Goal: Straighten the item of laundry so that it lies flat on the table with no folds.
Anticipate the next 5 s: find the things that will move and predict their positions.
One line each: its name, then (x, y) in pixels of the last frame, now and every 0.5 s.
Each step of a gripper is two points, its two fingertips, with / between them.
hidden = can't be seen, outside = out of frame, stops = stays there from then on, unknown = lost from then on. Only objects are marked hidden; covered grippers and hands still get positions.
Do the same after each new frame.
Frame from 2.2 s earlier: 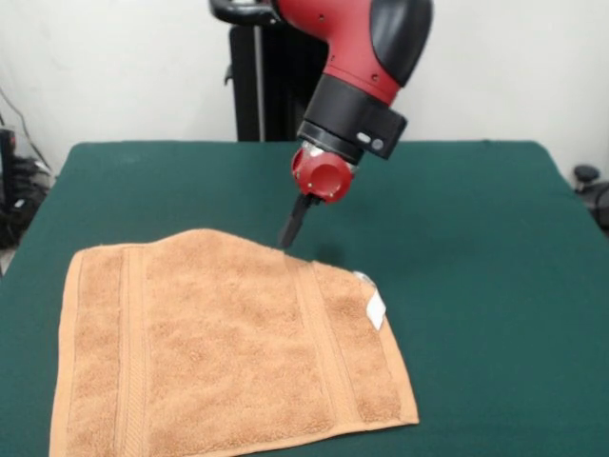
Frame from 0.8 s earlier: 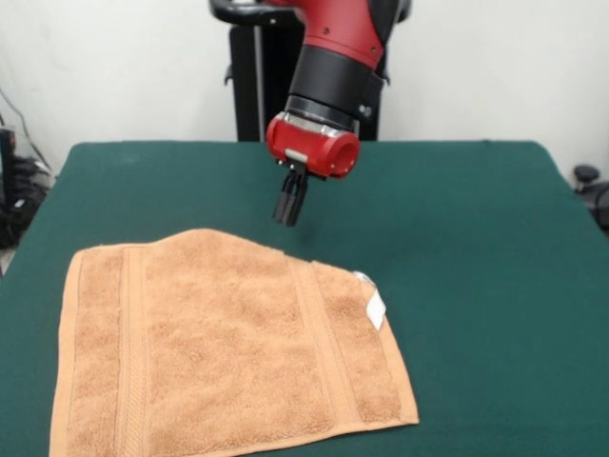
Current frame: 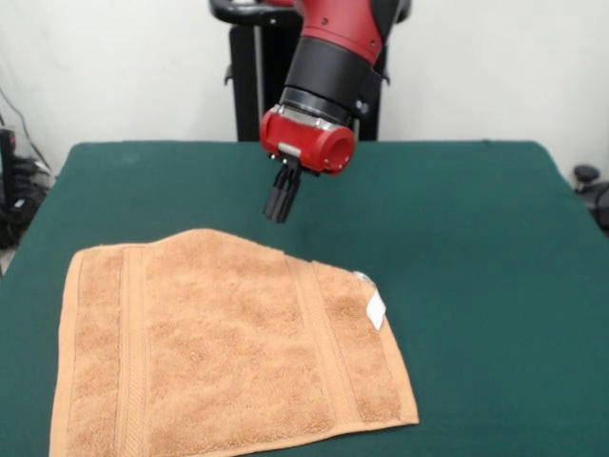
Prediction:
gripper: (274, 221)/(274, 221) (272, 224)/(272, 224) (272, 224)/(272, 224) (264, 220)/(264, 220) (266, 223)/(266, 223) (275, 247)/(275, 247) (279, 258)/(279, 258) (277, 259)/(277, 259) (276, 248)/(276, 248) (281, 224)/(281, 224) (285, 209)/(285, 209)

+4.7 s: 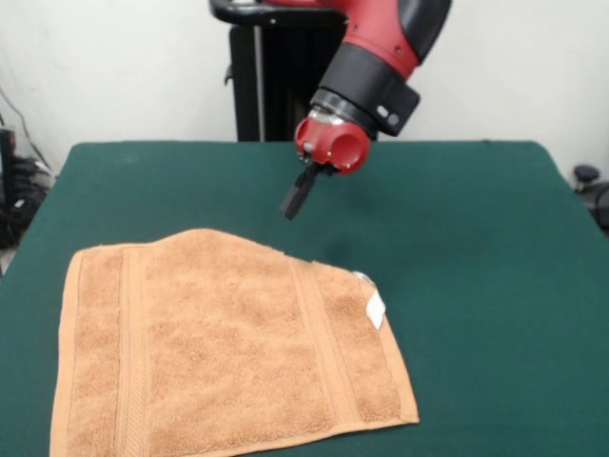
gripper: (284, 217)/(284, 217) (286, 210)/(284, 208) (285, 209)/(284, 208) (284, 209)/(284, 209) (288, 210)/(288, 210) (293, 212)/(289, 208) (301, 215)/(296, 210) (303, 219)/(300, 215) (303, 229)/(306, 227) (299, 236)/(303, 233) (292, 239)/(296, 235)

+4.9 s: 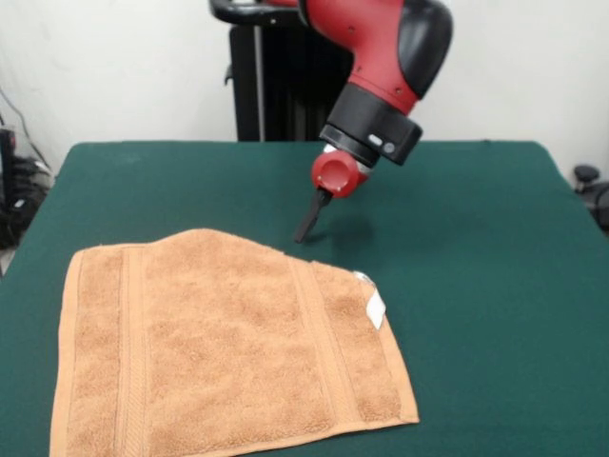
gripper: (294, 239)/(298, 235) (277, 239)/(283, 235) (273, 239)/(279, 235) (272, 242)/(278, 238) (271, 242)/(277, 238) (271, 243)/(276, 239) (269, 243)/(275, 239) (267, 245)/(273, 241) (262, 247)/(269, 244) (250, 254)/(258, 251) (248, 256)/(257, 252)

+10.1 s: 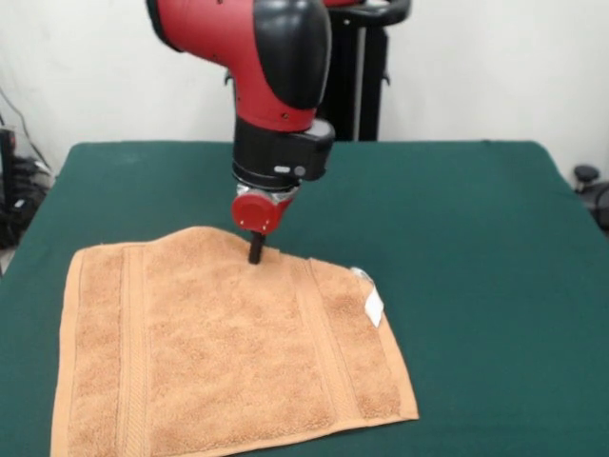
orange towel: (222, 344) (222, 344) (221, 344) (221, 345) (221, 345) (221, 345) (222, 346) (222, 346) (225, 349) (228, 351) (236, 352)
gripper: (252, 261)/(252, 261) (251, 262)/(251, 262) (251, 263)/(251, 263) (251, 263)/(251, 263) (251, 263)/(251, 263) (253, 263)/(253, 263) (253, 263)/(253, 263) (254, 263)/(254, 263) (258, 264)/(258, 264) (263, 263)/(263, 263) (276, 261)/(276, 261)

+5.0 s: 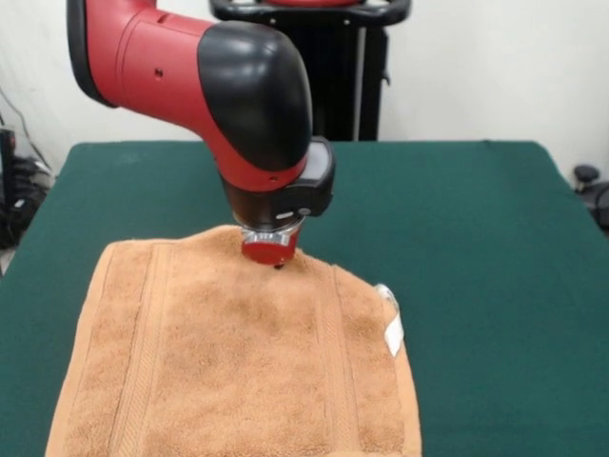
orange towel: (237, 352) (241, 350) (248, 345) (258, 337) (264, 330) (268, 325) (269, 322) (269, 320) (270, 319) (267, 321) (262, 320)
gripper: (276, 261)/(276, 261) (280, 255)/(280, 255) (286, 248)/(286, 248) (301, 237)/(301, 237) (305, 227)/(305, 227) (307, 222)/(307, 222) (306, 217)/(306, 217) (304, 212)/(304, 212) (304, 209)/(304, 209) (299, 212)/(299, 212) (277, 213)/(277, 213)

